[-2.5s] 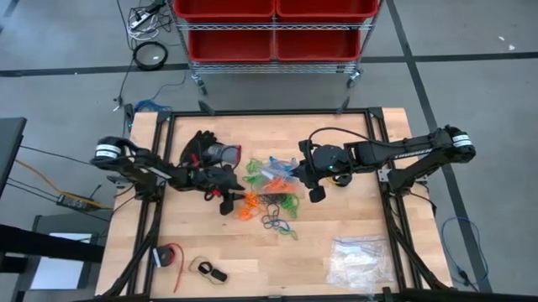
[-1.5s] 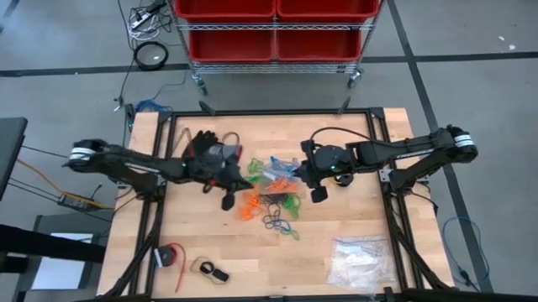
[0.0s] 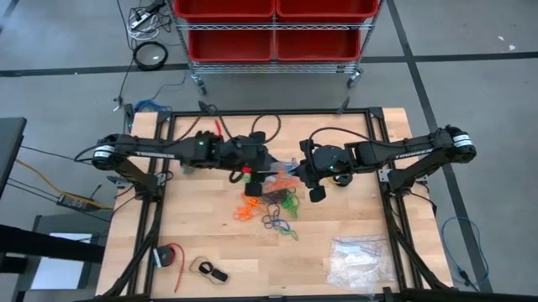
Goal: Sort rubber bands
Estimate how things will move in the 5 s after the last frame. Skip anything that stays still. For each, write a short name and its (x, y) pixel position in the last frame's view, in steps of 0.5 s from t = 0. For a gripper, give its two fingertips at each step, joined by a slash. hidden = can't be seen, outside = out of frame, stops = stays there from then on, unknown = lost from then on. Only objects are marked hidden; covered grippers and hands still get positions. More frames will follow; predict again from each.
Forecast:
orange rubber band: (248, 206) (248, 206) (248, 206) (248, 205) (248, 205) (247, 205) (246, 205) (243, 205) (239, 205) stops
robot's left gripper: (278, 162)/(277, 173) (262, 157)/(262, 170) (250, 168)/(251, 179) (245, 190)/(246, 200) (249, 201)/(249, 207) (248, 200)/(248, 200) (239, 193)/(239, 193) (238, 196)/(238, 200) (241, 193)/(241, 193) (234, 188)/(235, 196) (235, 187)/(236, 188)

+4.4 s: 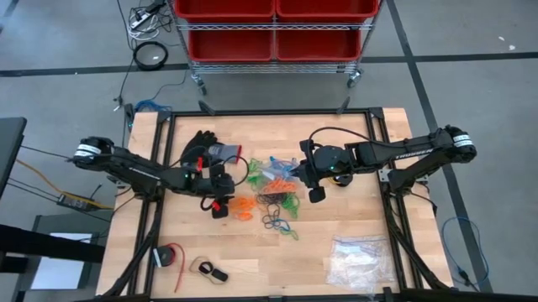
orange rubber band: (240, 201) (240, 201) (241, 201) (242, 201) (243, 201) (247, 192) (253, 177) (262, 158) (269, 157) (273, 170) (276, 180)
robot's left gripper: (234, 189)/(235, 197) (239, 194)/(239, 195) (237, 187)/(238, 191) (238, 196)/(238, 201) (238, 194)/(239, 200) (243, 193)/(243, 194) (249, 177)/(249, 177) (258, 150)/(258, 150) (269, 148)/(269, 148) (276, 160)/(276, 160) (273, 167)/(274, 176)

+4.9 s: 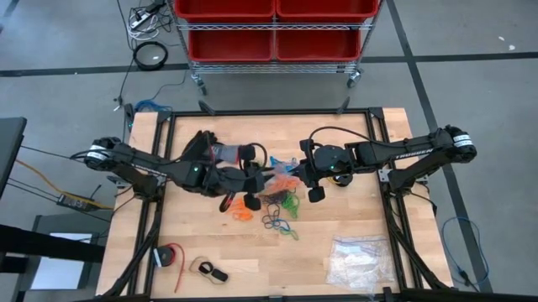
orange rubber band: (234, 206) hidden hidden hidden (235, 206) (238, 207) (249, 205) (263, 191) (273, 171) (275, 171) (276, 176)
robot's left gripper: (273, 168)/(274, 174) (255, 165)/(257, 178) (240, 186)/(242, 198) (234, 200)/(235, 211) (231, 206)/(232, 212) (232, 209)/(232, 210) (248, 209)/(248, 209) (262, 177)/(262, 177) (270, 167)/(270, 167) (270, 165)/(270, 166) (247, 179)/(246, 188)

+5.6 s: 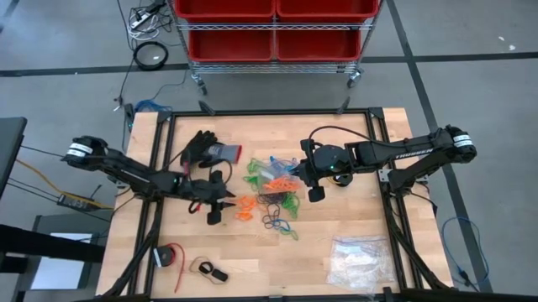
orange rubber band: (239, 203) (239, 203) (241, 200) (253, 187) (269, 173) (277, 173) (280, 180) stops
robot's left gripper: (236, 198)/(235, 205) (234, 200)/(234, 206) (235, 201)/(235, 201) (250, 189)/(250, 189) (268, 164)/(268, 164) (272, 171)/(272, 171) (270, 155)/(268, 168) (246, 177)/(244, 189) (243, 196)/(242, 206) (243, 195)/(244, 205) (247, 203)/(247, 204)

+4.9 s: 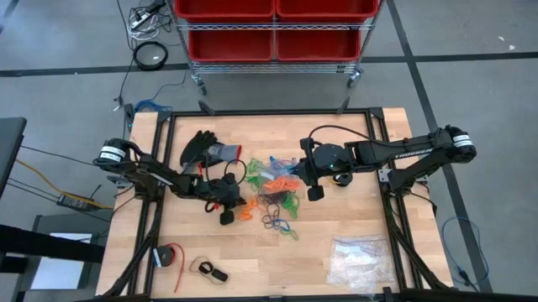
orange rubber band: (250, 203) (252, 196) (261, 188) (270, 180) (277, 174) (280, 179) stops
orange rubber band: (245, 211) (245, 211) (245, 211) (245, 211) (245, 211) (245, 211) (245, 211) (245, 211) (247, 210) (251, 205) (260, 193)
robot's left gripper: (246, 203)/(246, 204) (250, 192)/(250, 192) (267, 157)/(267, 157) (279, 161)/(279, 161) (273, 156)/(273, 167) (251, 161)/(251, 173) (246, 196)/(245, 206) (235, 202)/(235, 211) (244, 207)/(243, 214) (243, 209)/(243, 209) (259, 188)/(259, 188)

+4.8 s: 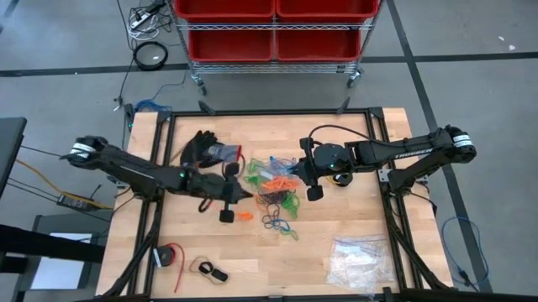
orange rubber band: (256, 199) (268, 185) (276, 181) (277, 185) (276, 181) (274, 177) stops
orange rubber band: (240, 216) (240, 216) (240, 216) (240, 216) (240, 216) (240, 216) (240, 216) (240, 216) (241, 216) (240, 201) (252, 169)
robot's left gripper: (253, 196)/(253, 196) (267, 178)/(267, 178) (274, 170)/(274, 170) (268, 174)/(268, 174) (273, 163)/(273, 176) (243, 183)/(242, 196) (233, 213)/(232, 224) (236, 213)/(235, 222) (237, 217)/(237, 217) (236, 201)/(236, 201) (248, 167)/(248, 167)

